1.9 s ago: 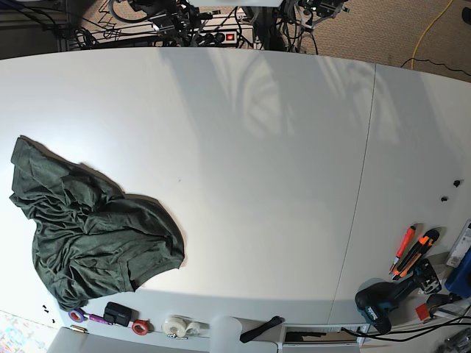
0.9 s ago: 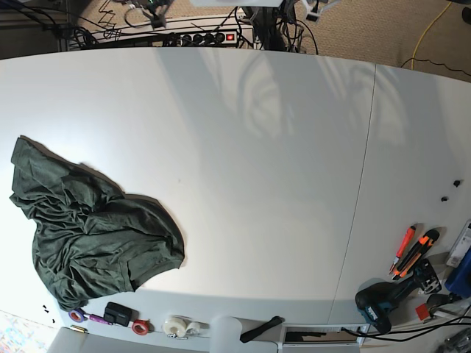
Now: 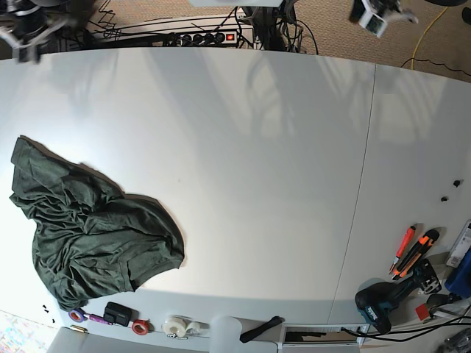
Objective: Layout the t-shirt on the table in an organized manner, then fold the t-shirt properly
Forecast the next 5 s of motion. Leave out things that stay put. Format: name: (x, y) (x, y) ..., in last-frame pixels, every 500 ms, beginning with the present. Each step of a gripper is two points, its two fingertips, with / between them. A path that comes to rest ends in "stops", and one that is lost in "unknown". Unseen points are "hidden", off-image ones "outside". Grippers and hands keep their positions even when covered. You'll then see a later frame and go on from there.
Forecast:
dark green long-sleeved t-shirt: (90, 228) (90, 228) (90, 228) (90, 228) (90, 228) (90, 228) (90, 228) (90, 228) (107, 234) (187, 247) (200, 230)
robot's left gripper: (352, 21)/(352, 21) (328, 80)/(327, 80) (287, 117)/(286, 116) (263, 193)/(257, 187) (275, 206)/(263, 196) (275, 206)/(263, 196) (274, 206)/(262, 196) (274, 206)/(262, 196) (279, 205)/(266, 195) (301, 179)/(288, 172) (312, 177)/(300, 170)
robot's right gripper: (41, 50)/(40, 50) (21, 101)/(21, 101) (38, 132)/(38, 132) (84, 169)/(71, 170) (153, 219)/(131, 227) (198, 240)/(175, 244) (175, 234)/(152, 236) (170, 229)/(168, 230) (195, 286)/(193, 286) outside (70, 291)/(68, 290)

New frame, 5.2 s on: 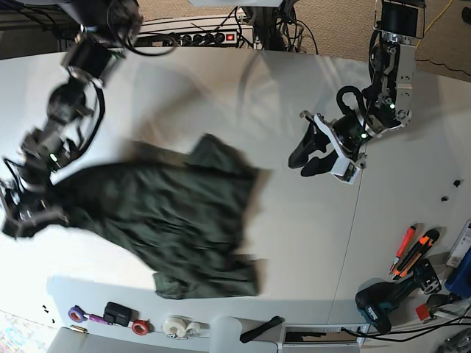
dark green long-sleeved t-shirt: (177, 215) (149, 206) (149, 206) (149, 206) (156, 214) (163, 222) (159, 224) (152, 197) (159, 188) stops
robot's left gripper: (304, 176)/(293, 167) (268, 165)/(248, 151) (211, 154)/(190, 145) (190, 149)/(189, 149) (263, 193)/(262, 193) (294, 288)/(293, 287) (288, 288)/(287, 286) (269, 138)/(269, 136) (309, 199)/(286, 183) (241, 186)/(221, 180) (219, 182)/(197, 170)
robot's right gripper: (21, 221)/(19, 220) (21, 168)/(20, 168) (29, 173)/(27, 172) (30, 173)/(29, 172) (29, 176)/(28, 175) (23, 187)/(21, 186) (20, 186)/(19, 185) (19, 184)/(18, 184) (20, 183)/(19, 183) stops

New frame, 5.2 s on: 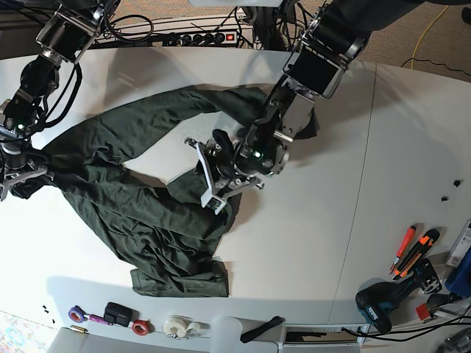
dark green long-sleeved t-shirt: (160, 188) (160, 188) (165, 197) (173, 203) (189, 190) (193, 186) (192, 191) (192, 197) (178, 199) (189, 198) (196, 196)
robot's left gripper: (210, 180)/(199, 174) (222, 187)/(220, 186) (290, 263)/(288, 262) (317, 343)/(315, 342) (338, 250)/(337, 249) (344, 184)/(343, 183) (309, 284)/(307, 283) (335, 241)/(333, 240) (336, 297)/(334, 297) (337, 297)/(336, 296) (333, 176)/(332, 175)
robot's right gripper: (22, 180)/(20, 179) (22, 179)/(21, 178) (15, 186)/(14, 185) (8, 215)/(7, 215) (20, 159)/(18, 159) (29, 144)/(28, 143) (70, 219)/(68, 219) (55, 181)/(54, 181) (37, 248)/(35, 248) (21, 220)/(19, 220) (39, 147)/(38, 147)

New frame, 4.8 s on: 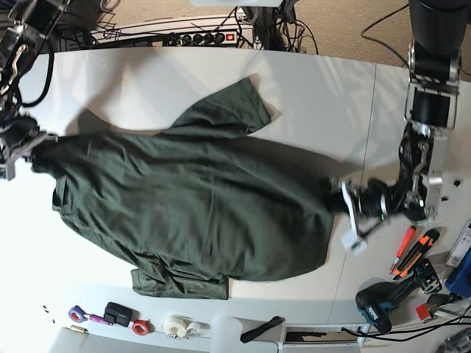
dark green long-sleeved t-shirt: (196, 197) (197, 194) (199, 191) (199, 189) (199, 189) (199, 189) (199, 189) (199, 189) (198, 185) stops
robot's left gripper: (328, 211)/(327, 210) (358, 175)/(357, 174) (367, 174)/(353, 169) (375, 193)/(363, 186) (327, 131)/(316, 125) (292, 108)/(280, 102) (291, 104)/(278, 100) (257, 105)/(242, 99) (234, 53)/(233, 52) (212, 48)/(212, 46) (216, 40)/(215, 39)
robot's right gripper: (40, 158)/(38, 158) (35, 147)/(33, 147) (35, 147)/(33, 147) (39, 145)/(33, 145) (40, 145)/(33, 145) (31, 149)/(25, 149) (45, 134)/(39, 133) (49, 145)/(44, 143) (53, 145)/(48, 144) (59, 150)/(54, 149) (73, 146)/(68, 145)

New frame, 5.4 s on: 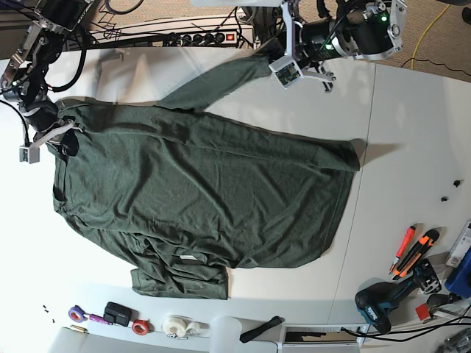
robot's left gripper: (255, 58)/(254, 57) (265, 84)/(265, 83) (320, 89)/(319, 88) (341, 85)/(340, 84) (371, 103)/(370, 102) (385, 81)/(384, 80) (381, 62)/(381, 61) (372, 73)/(371, 72) (356, 113)/(355, 111) (286, 98)/(286, 96) (262, 158)/(262, 156)
robot's right gripper: (80, 148)/(75, 148) (80, 149)/(75, 148) (67, 151)/(62, 150) (74, 145)/(70, 143) (73, 147)/(69, 145) (71, 147)/(67, 145) stops

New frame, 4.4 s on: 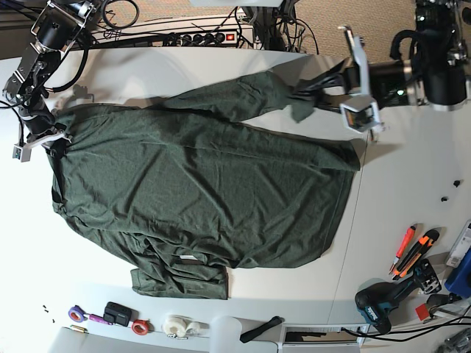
dark green long-sleeved t-shirt: (201, 185) (198, 189) (194, 194) stops
robot's left gripper: (298, 97)/(297, 95) (264, 146)/(264, 144) (261, 212)/(261, 209) (273, 270)/(271, 267) (283, 331)/(281, 329) (259, 306)/(258, 304) (270, 249)/(269, 248) (308, 215)/(307, 214) (328, 184)/(325, 180) (354, 210)/(335, 191) (416, 224)/(401, 207)
robot's right gripper: (68, 146)/(63, 144) (68, 146)/(63, 144) (72, 148)/(68, 145) (75, 150)/(71, 148) (75, 150)/(71, 148) (72, 152)/(68, 150) (71, 160)/(66, 158) (71, 156)/(66, 155) (71, 155)/(66, 153) (70, 154)/(66, 152) (34, 154)/(29, 154)

